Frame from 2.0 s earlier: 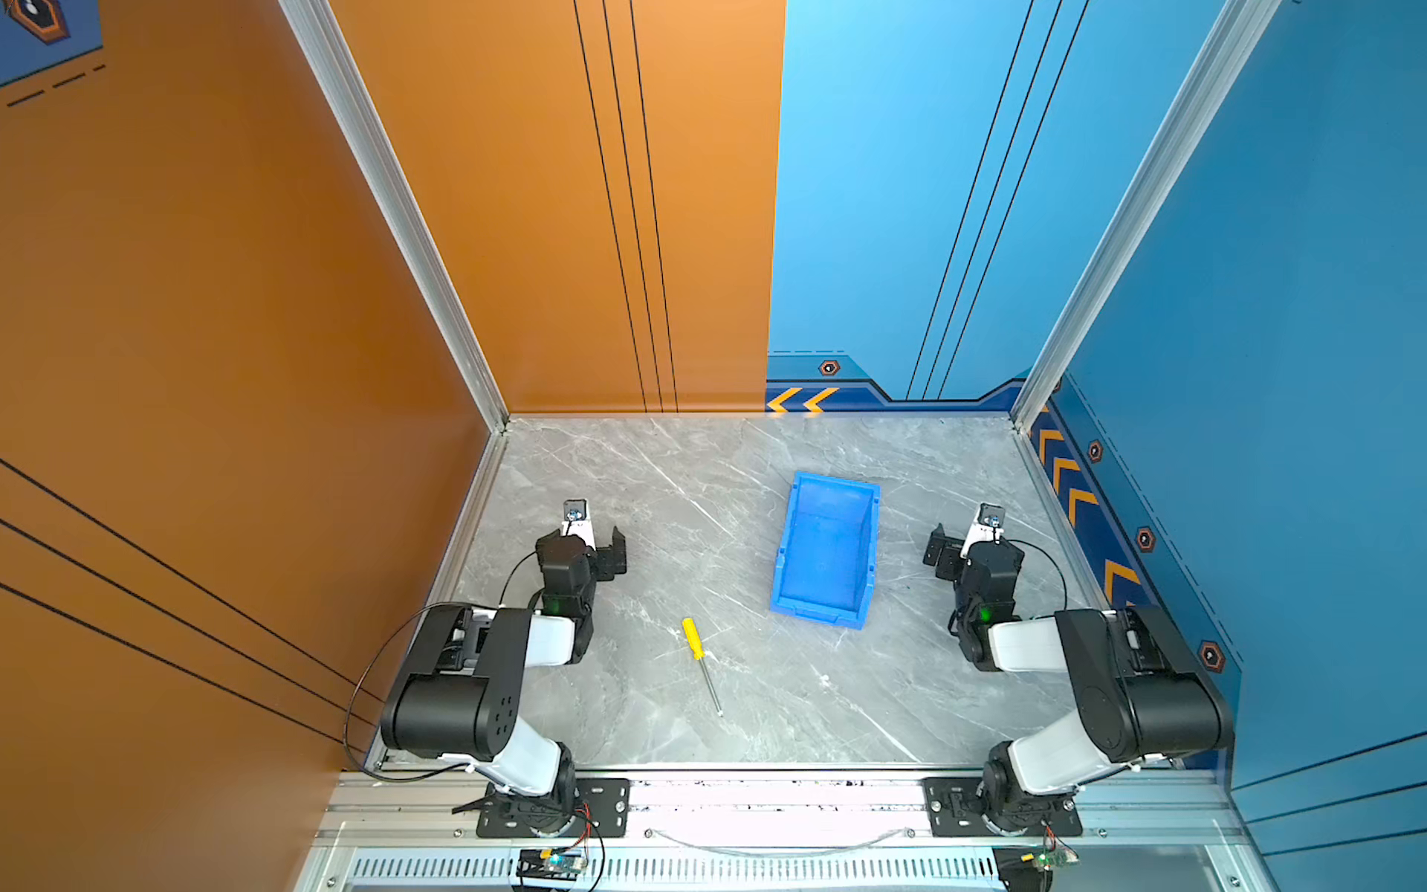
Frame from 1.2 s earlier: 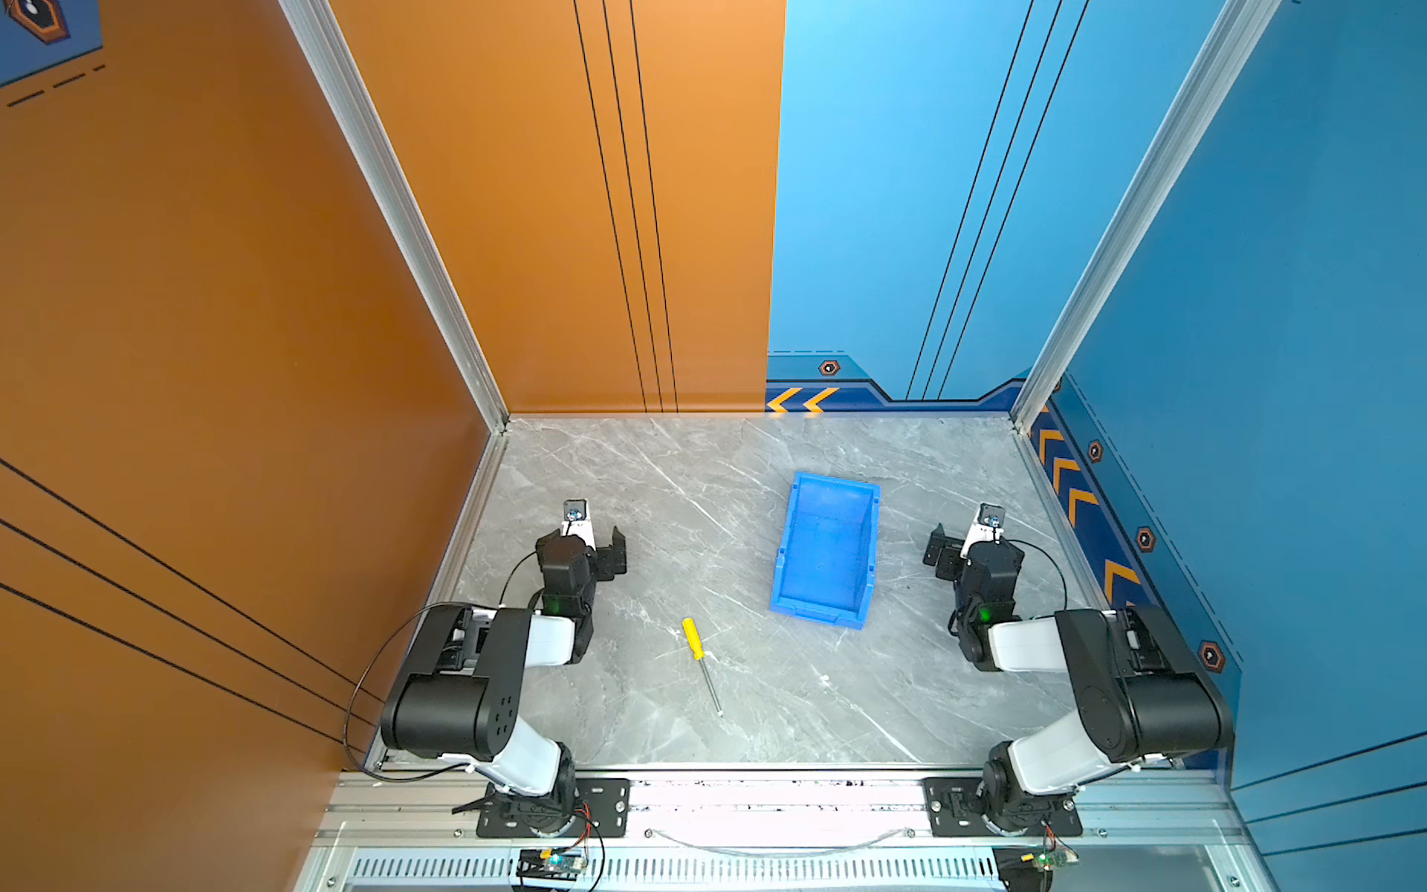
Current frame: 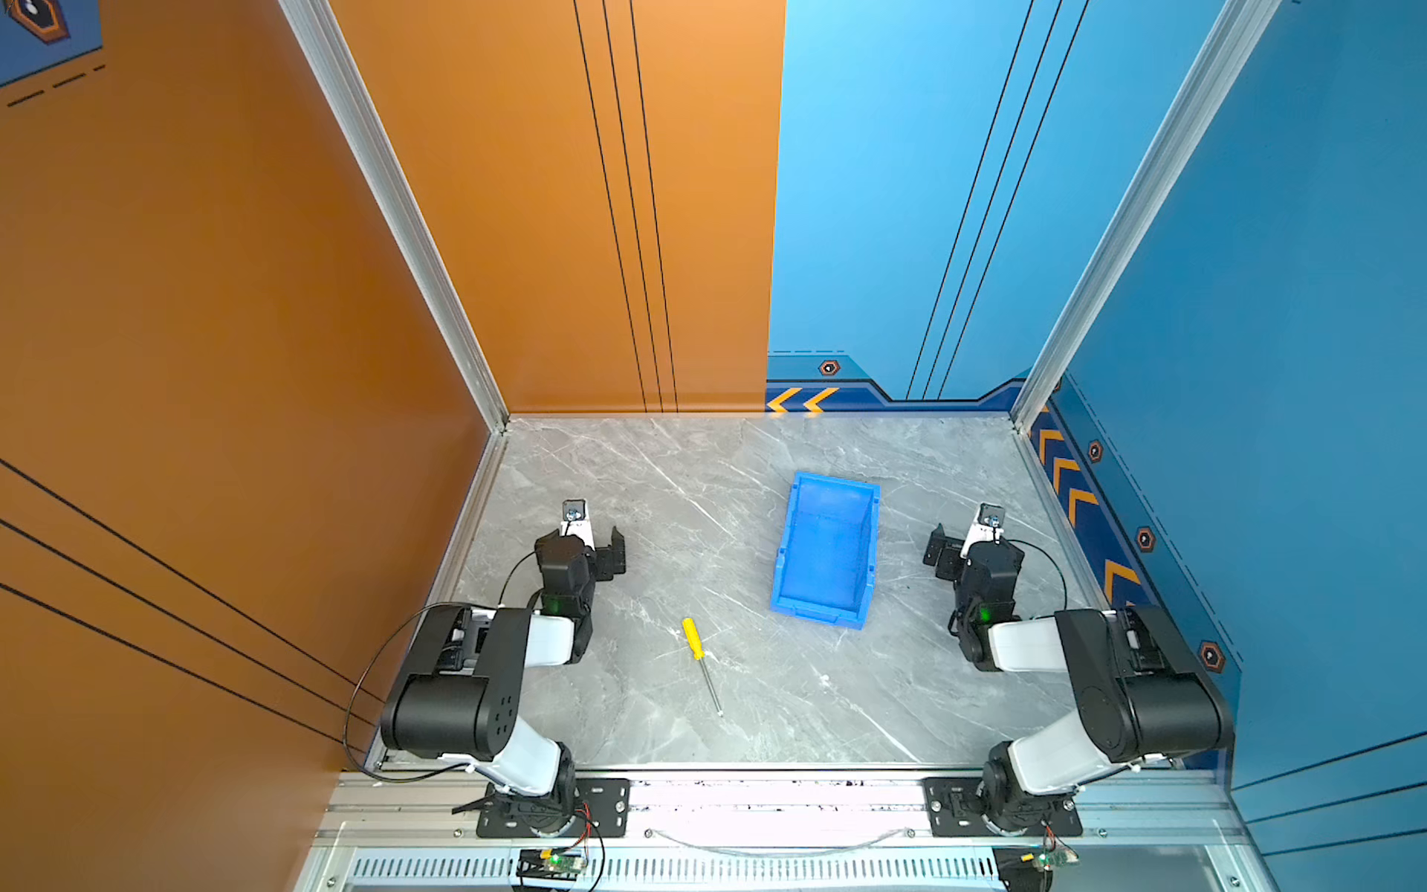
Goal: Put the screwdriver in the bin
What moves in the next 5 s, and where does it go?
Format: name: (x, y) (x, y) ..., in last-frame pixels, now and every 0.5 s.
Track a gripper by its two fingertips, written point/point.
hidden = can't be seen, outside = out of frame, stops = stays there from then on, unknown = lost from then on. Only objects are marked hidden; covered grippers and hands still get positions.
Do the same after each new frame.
robot's left gripper: (561, 533)/(614, 531) (559, 535)/(612, 533) (556, 530)/(611, 527) (563, 512)/(619, 503) (618, 560)/(670, 546) (652, 610)/(706, 599) (661, 636)/(714, 624) (668, 645)/(704, 636) (677, 643)/(699, 638) (691, 638)/(699, 636) (708, 619)/(716, 618)
robot's right gripper: (942, 526)/(999, 539) (943, 521)/(1002, 533) (924, 513)/(986, 517) (916, 513)/(981, 517) (866, 553)/(926, 537) (817, 629)/(861, 579) (800, 700)/(819, 631) (795, 710)/(811, 639) (802, 701)/(822, 631) (805, 699)/(826, 629) (821, 679)/(850, 611)

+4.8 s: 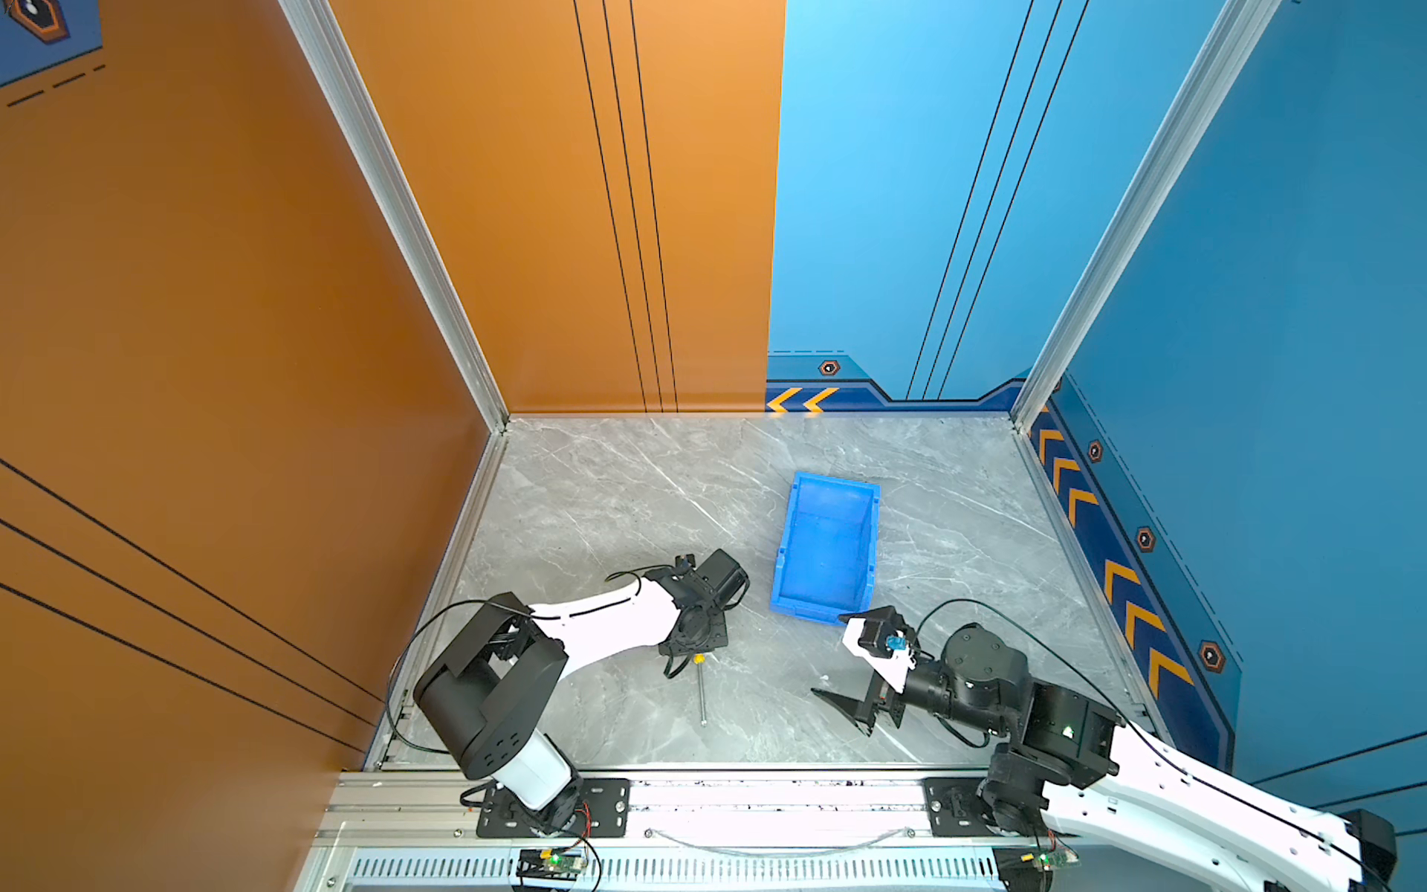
yellow-handled screwdriver: (700, 667) (742, 610) (794, 560) (820, 547) stops
robot's left gripper: (695, 640)/(703, 638) (741, 577)/(750, 577) (798, 527)/(807, 528) (825, 515)/(833, 516) (822, 521)/(830, 522) (821, 524)/(829, 525) (818, 531)/(826, 533) (817, 531)/(827, 532) (816, 528)/(831, 530) (812, 526)/(833, 528) (810, 506)/(838, 508)
robot's right gripper: (814, 689)/(839, 620) (833, 656)/(872, 596) (860, 624)/(914, 578) (867, 634)/(919, 588) (873, 639)/(925, 592) (880, 632)/(935, 588) (881, 631)/(937, 587) (884, 629)/(941, 586) (886, 626)/(944, 585) stops

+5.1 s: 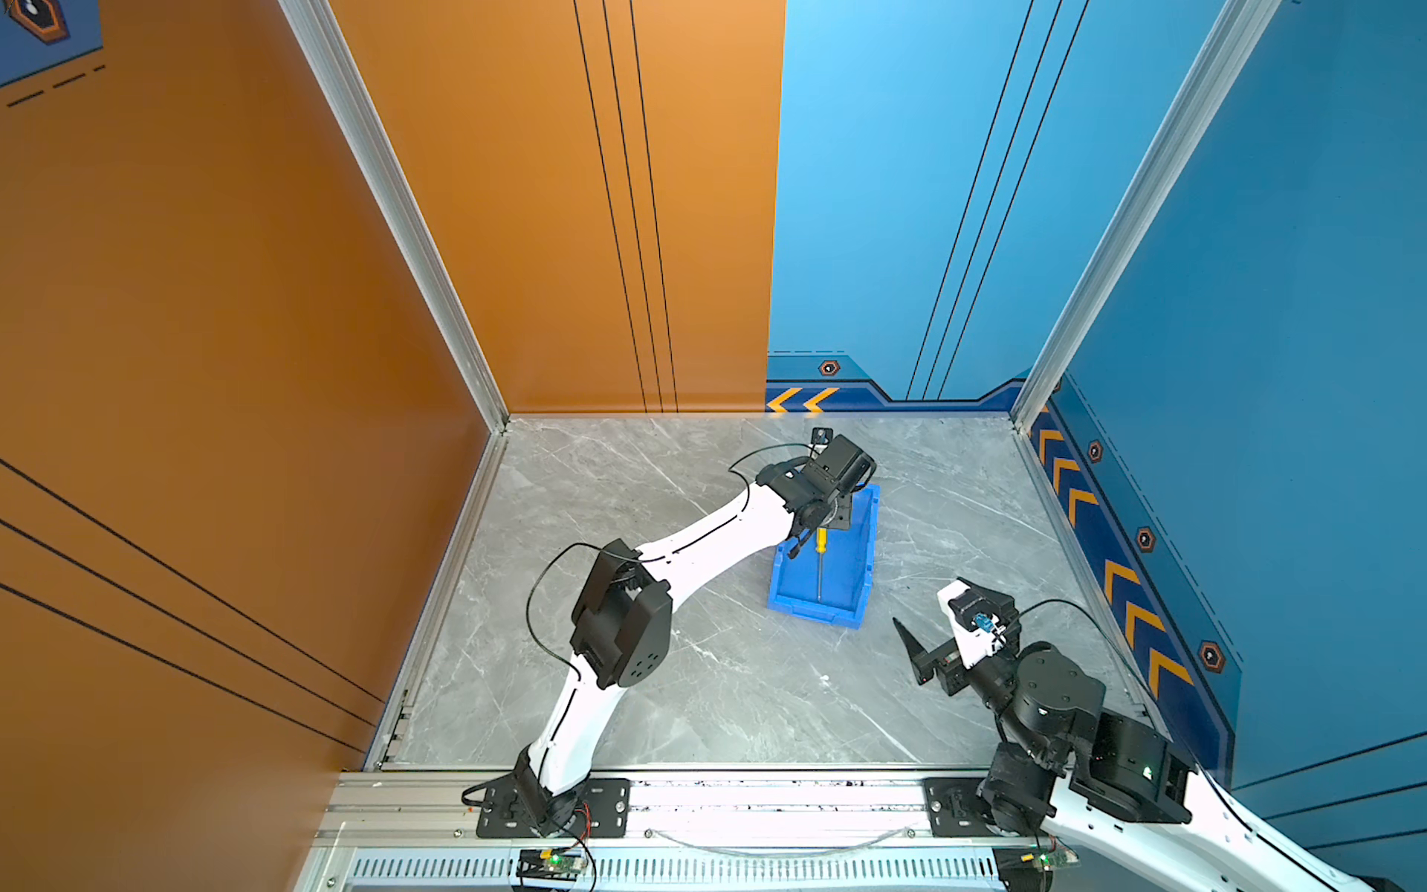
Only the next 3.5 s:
robot's left gripper: (808, 503)/(838, 505) (783, 490)/(824, 495) (733, 509)/(780, 517) (646, 532)/(700, 539) (595, 540)/(649, 541) (550, 539)/(605, 532) (548, 545)/(602, 538) (563, 538)/(615, 536)
robot's right gripper: (895, 620)/(956, 582) (904, 614)/(968, 580) (894, 612)/(956, 580) (939, 581)/(1009, 579) (949, 563)/(1016, 572) (950, 560)/(1010, 572) (934, 534)/(989, 544) (927, 527)/(982, 535)

